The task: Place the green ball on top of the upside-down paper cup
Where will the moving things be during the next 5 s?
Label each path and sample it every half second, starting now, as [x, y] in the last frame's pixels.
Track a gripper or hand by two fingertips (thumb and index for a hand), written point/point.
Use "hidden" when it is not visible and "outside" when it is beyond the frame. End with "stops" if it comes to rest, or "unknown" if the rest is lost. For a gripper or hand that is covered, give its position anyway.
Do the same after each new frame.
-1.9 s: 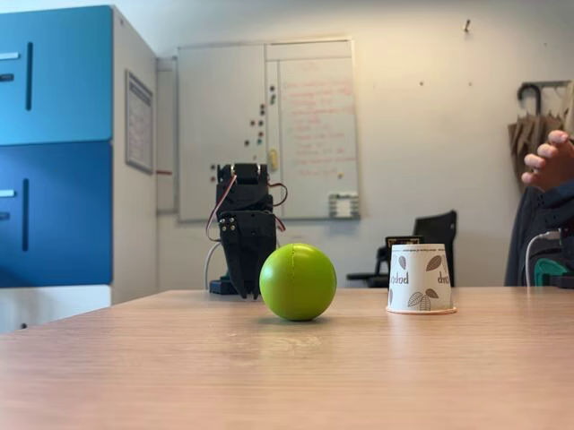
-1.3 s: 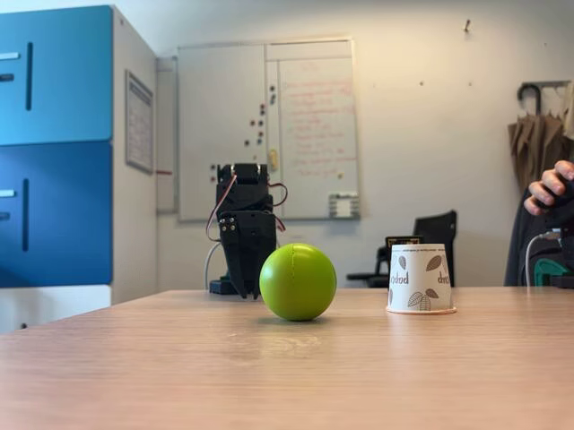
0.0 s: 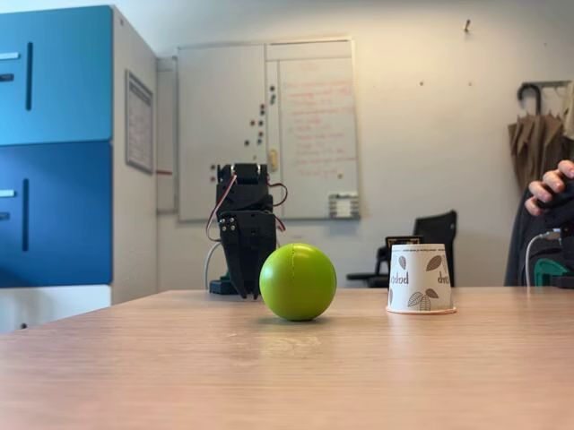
green ball: [298, 282] [298, 282] [298, 282] [298, 282] [298, 282] [298, 282] [298, 282] [299, 267] [302, 242] [309, 183] [340, 110]
human hand: [572, 189]/[560, 167] [572, 173]/[564, 152] [572, 150]/[556, 132] outside outside outside outside outside outside outside outside
gripper: [251, 297]/[251, 297] [249, 297]/[249, 297] [246, 256]/[244, 256] [256, 238]/[242, 237] [282, 243]/[245, 238] [324, 247]/[280, 239] [330, 273]/[285, 272] [328, 294]/[280, 295] [329, 300]/[290, 300] [328, 212]/[292, 193] [362, 123]/[337, 89]

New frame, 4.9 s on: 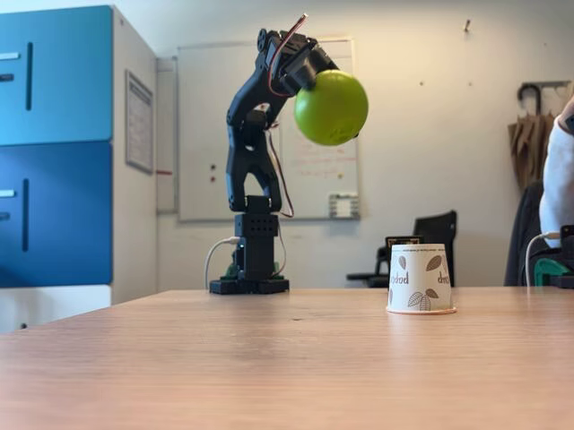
green ball: [331, 107] [378, 122] [407, 153] [410, 197] [411, 217] [415, 219] [418, 218] stops
human hand: outside outside outside outside outside outside outside [570, 122]/[565, 101] [565, 135]/[567, 106] [565, 156]/[568, 130] [567, 177]/[569, 152]
gripper: [353, 135]/[324, 104] [392, 127]/[378, 96] [427, 178]/[421, 156] [426, 214]/[420, 199] [424, 238]/[416, 227] [429, 241]/[419, 231] [430, 222]/[418, 205] [403, 163]/[382, 135] [314, 97]/[287, 78] [251, 152]/[251, 152] [247, 243]/[247, 243]

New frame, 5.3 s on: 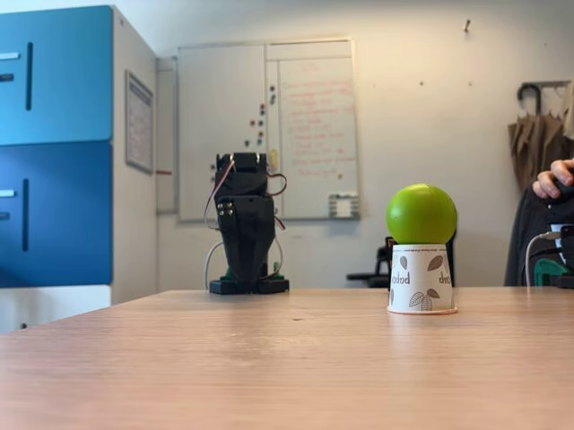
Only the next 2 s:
human hand: [569, 189]/[570, 164] [569, 191]/[566, 167] [567, 170]/[554, 149] outside outside
gripper: [248, 280]/[248, 280] [246, 295]/[245, 295] stops

